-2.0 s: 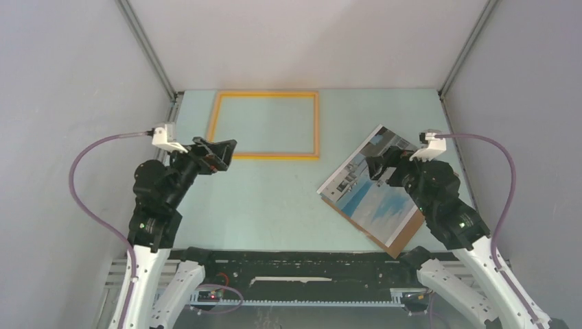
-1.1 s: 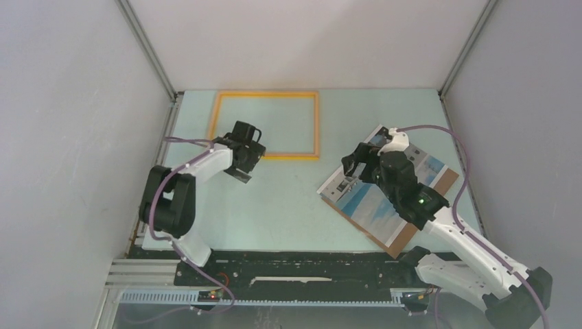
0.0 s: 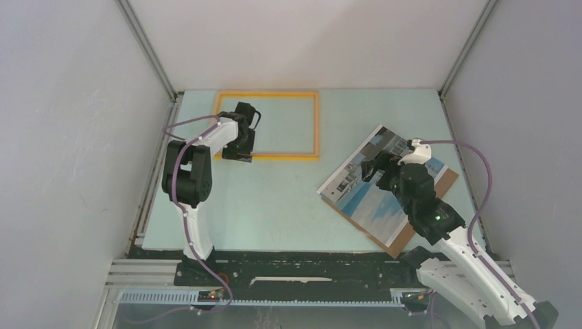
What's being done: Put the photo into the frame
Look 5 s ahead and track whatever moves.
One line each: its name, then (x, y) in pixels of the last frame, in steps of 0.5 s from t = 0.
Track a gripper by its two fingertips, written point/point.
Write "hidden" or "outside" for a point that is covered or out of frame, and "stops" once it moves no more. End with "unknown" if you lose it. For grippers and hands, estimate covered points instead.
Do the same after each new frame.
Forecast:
yellow wooden picture frame: (265, 125) (265, 125) (261, 136) (257, 146) (254, 154) stops
robot's left gripper: (249, 160)/(251, 145) (243, 161)/(243, 154) (238, 166)/(238, 162) (232, 182)/(233, 178) (228, 191)/(229, 187) (220, 203)/(226, 180) (260, 170)/(279, 159) (325, 161)/(346, 164) (330, 161)/(351, 164) (324, 173)/(345, 174) (324, 181)/(344, 181)
robot's right gripper: (364, 163)/(387, 169) (362, 164)/(385, 169) (363, 164)/(386, 169) (363, 166)/(387, 171) (366, 168)/(390, 174) (367, 172)/(391, 178) (385, 172)/(403, 187) (410, 185)/(421, 206) (404, 187)/(415, 208) stops

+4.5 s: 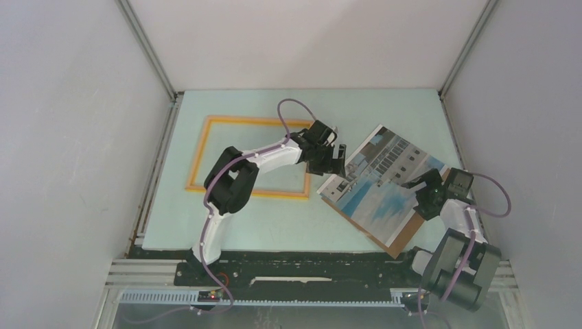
robot's left gripper: (324, 175)/(345, 176) (323, 181)/(343, 181) (326, 179)/(346, 179) (329, 179)/(345, 179) (328, 184)/(338, 180) (313, 186)/(332, 185) (314, 194)/(335, 194) (321, 194)/(337, 193) (326, 192)/(336, 189) (333, 193)/(338, 191) (332, 195)/(332, 195)
robot's right gripper: (404, 186)/(414, 206) (403, 184)/(412, 204) (401, 183)/(410, 203) (400, 182)/(409, 202) (399, 182)/(409, 202) (399, 182)/(409, 202) (399, 182)/(409, 202) (395, 181)/(405, 200) (393, 181)/(404, 199) stops

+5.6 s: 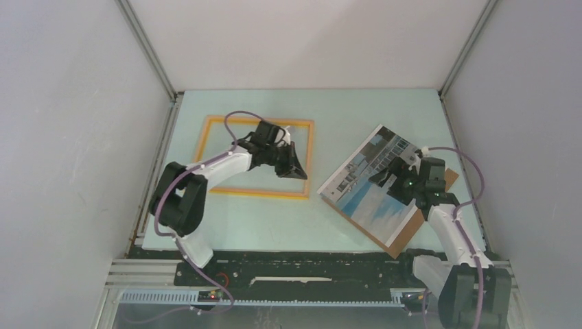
clear plastic sheet: (351, 175) (322, 181) (305, 184) (301, 184) (299, 184) (299, 182) stops
robot's left gripper: (307, 177)/(307, 177) (276, 187)/(276, 187) (258, 180)/(258, 180) (260, 178)/(260, 178) (262, 179)/(262, 179) (265, 193)/(268, 186) (261, 199)/(272, 185) (251, 207)/(266, 192) (266, 199)/(277, 184) (269, 192)/(273, 181) (261, 183)/(263, 178)
robot's right gripper: (371, 179)/(386, 191) (346, 190)/(362, 201) (339, 193)/(352, 207) (331, 196)/(341, 210) (332, 189)/(335, 196) (340, 180)/(340, 180) (340, 179)/(340, 179) (340, 182)/(340, 182) (341, 181)/(341, 181) (342, 184)/(342, 184) (338, 188)/(338, 188)

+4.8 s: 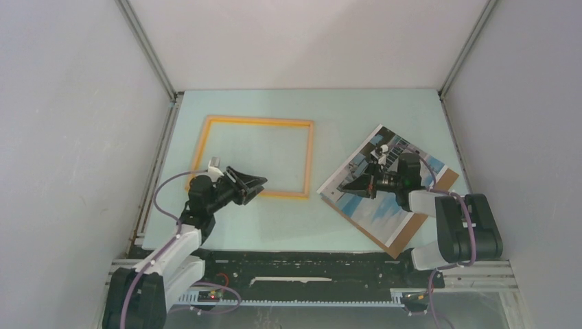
clear plastic sheet: (296, 182) (293, 179) (281, 167) (271, 160) (268, 157) stops
robot's left gripper: (263, 186)/(265, 179) (261, 184)/(261, 183) (255, 182)/(255, 182) (252, 175)/(252, 175) (252, 173)/(252, 173) (253, 169)/(253, 169) (256, 168)/(256, 168) (256, 165)/(256, 165) (257, 163)/(257, 163) stops
robot's right gripper: (341, 188)/(341, 188) (336, 183)/(336, 183) (326, 164)/(326, 164) (317, 145)/(317, 145) (328, 128)/(337, 135) (332, 172)/(341, 183) (318, 178)/(322, 192) (312, 176)/(313, 186) (313, 167)/(313, 173) (314, 163)/(313, 166) (313, 159)/(312, 162)

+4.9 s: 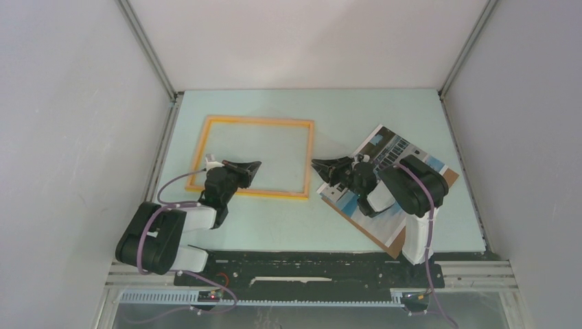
clear plastic sheet: (268, 154) (267, 154) (265, 154) (261, 154) (255, 154) (252, 154) (251, 155) (250, 155) (251, 155) (253, 154) (256, 153)
robot's left gripper: (259, 162)/(259, 162) (260, 164)/(260, 164) (248, 186)/(256, 170) (210, 182)/(225, 164) (182, 168)/(195, 147) (181, 163)/(193, 144) (185, 162)/(198, 143) (190, 162)/(201, 144) (191, 162)/(202, 143) (192, 161)/(204, 143) (195, 161)/(207, 142)
robot's right gripper: (313, 160)/(312, 163) (312, 160)/(312, 160) (309, 151)/(309, 151) (304, 151)/(304, 151) (295, 150)/(295, 150) (292, 150)/(292, 150) (291, 149)/(291, 149) (290, 152)/(290, 152) (290, 148)/(290, 148) (293, 148)/(293, 148) (295, 147)/(295, 147)

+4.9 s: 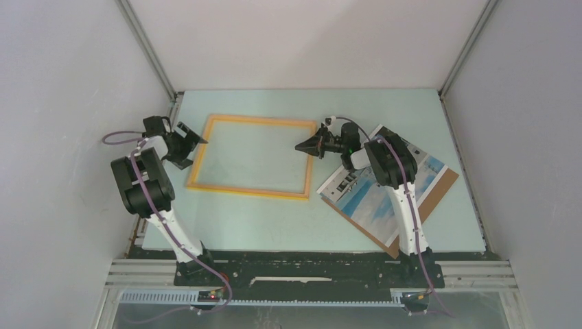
robot's left gripper: (195, 161)/(207, 142) (196, 160)/(207, 142) (197, 160)/(208, 141) (199, 160)/(209, 141) (203, 167)/(213, 148) (198, 168)/(210, 148) (198, 166)/(210, 147) (195, 159)/(208, 139) (195, 158)/(208, 139) (223, 187)/(233, 166) (234, 195)/(237, 173)
robot's right gripper: (295, 147)/(295, 147) (296, 146)/(296, 146) (295, 142)/(295, 142) (296, 145)/(296, 145) (307, 148)/(307, 148) (304, 150)/(305, 154) (304, 153)/(304, 153) (302, 143)/(302, 143) (301, 140)/(301, 140) stops

